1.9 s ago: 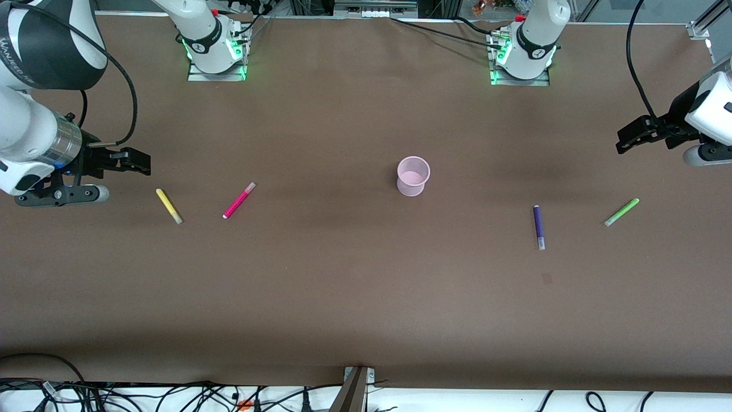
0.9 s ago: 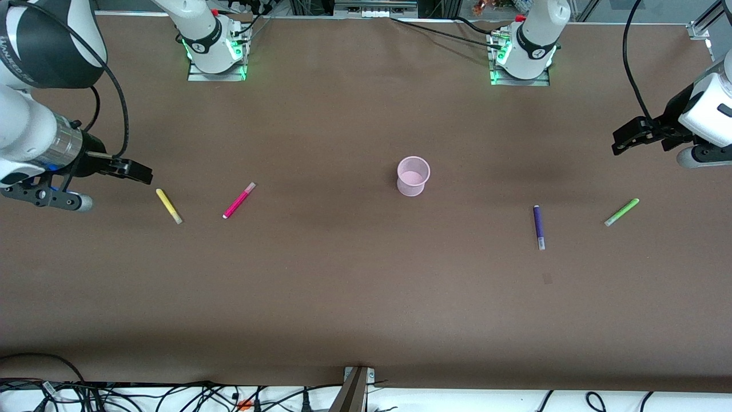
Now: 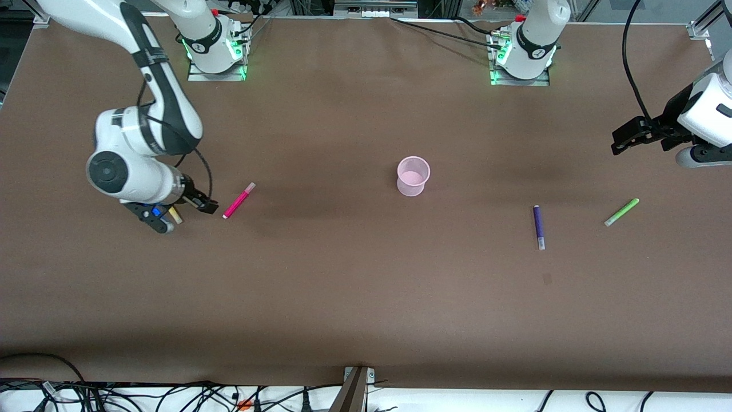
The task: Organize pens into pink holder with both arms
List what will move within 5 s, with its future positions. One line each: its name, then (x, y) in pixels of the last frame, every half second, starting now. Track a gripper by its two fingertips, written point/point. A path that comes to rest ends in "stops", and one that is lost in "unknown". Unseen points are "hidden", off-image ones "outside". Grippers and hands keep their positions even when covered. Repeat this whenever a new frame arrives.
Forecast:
pink pen: (239, 200) (239, 200) (239, 200) (239, 200) (239, 196) (246, 186) (302, 174) (368, 174) (407, 174) (408, 177) (405, 181)
robot's left gripper: (614, 150)/(660, 146) (594, 154)/(639, 153) (578, 176)/(618, 175) (547, 195)/(579, 195) (526, 204)/(555, 204) (530, 209)/(543, 209) (534, 210)/(539, 210) (534, 211)/(540, 211) (534, 208)/(539, 208) (534, 203)/(539, 202) (527, 203)/(532, 200)
robot's right gripper: (190, 185)/(214, 204) (210, 189)/(229, 209) (217, 194)/(234, 212) (221, 199)/(236, 216) (228, 209)/(232, 212) (226, 196)/(229, 201) (294, 168)/(299, 173) (359, 188)/(365, 190) (404, 183)/(410, 184) (400, 193)/(406, 194) (403, 189)/(409, 191)

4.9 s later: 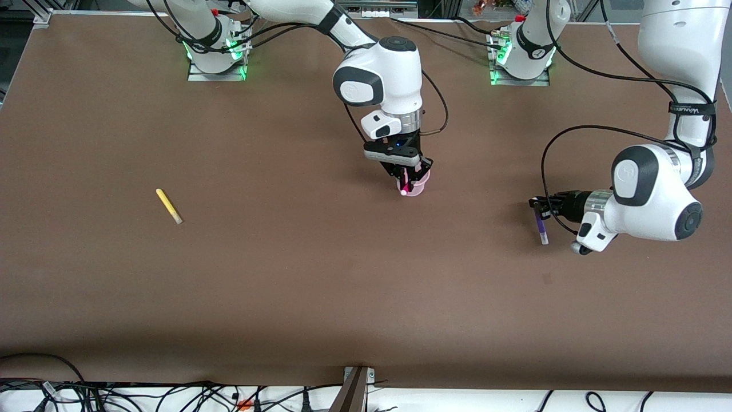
purple pen: (540, 224) (529, 219) (519, 211) (511, 201) (482, 190) (453, 179) (429, 170) (416, 165) (412, 167) (410, 172) (409, 173)
robot's left gripper: (530, 202)/(535, 200) (516, 200)/(520, 197) (511, 196)/(513, 191) (510, 191)/(512, 185) (491, 182)/(493, 176) (452, 175)/(454, 168) (420, 165)/(422, 158) (410, 160)/(412, 153) (406, 161)/(407, 154) (417, 176)/(421, 152) (472, 182)/(484, 153)
robot's right gripper: (404, 188)/(410, 189) (402, 191)/(408, 192) (398, 190)/(412, 193) (383, 192)/(411, 199) (294, 191)/(328, 196) (179, 201)/(215, 198) (141, 207)/(176, 201) (138, 206)/(178, 199) (123, 200)/(164, 194) (100, 198)/(142, 192) (80, 187)/(124, 183)

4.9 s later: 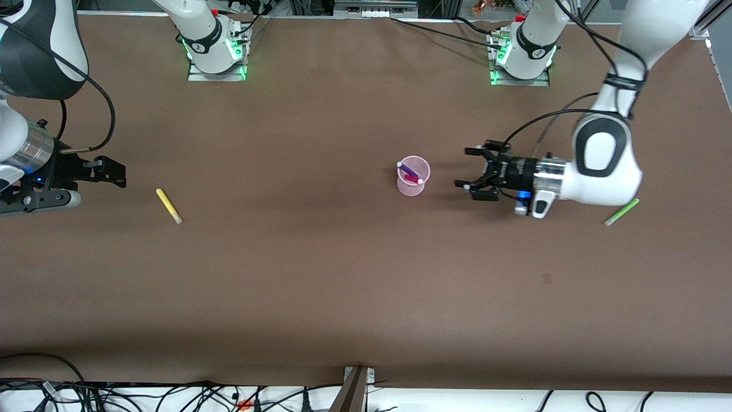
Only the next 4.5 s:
robot's left gripper: (455, 182)/(464, 152) (518, 177)/(539, 152) (566, 151)/(602, 136) (553, 99)/(593, 86) (579, 124)/(617, 109) (582, 132)/(621, 118) (593, 129)/(631, 115) (592, 129)/(630, 116) (599, 132)/(643, 129) (598, 132)/(642, 130)
robot's right gripper: (79, 189)/(123, 184) (84, 186)/(128, 181) (76, 167)/(121, 163) (57, 152)/(103, 148) (79, 163)/(122, 158) stops

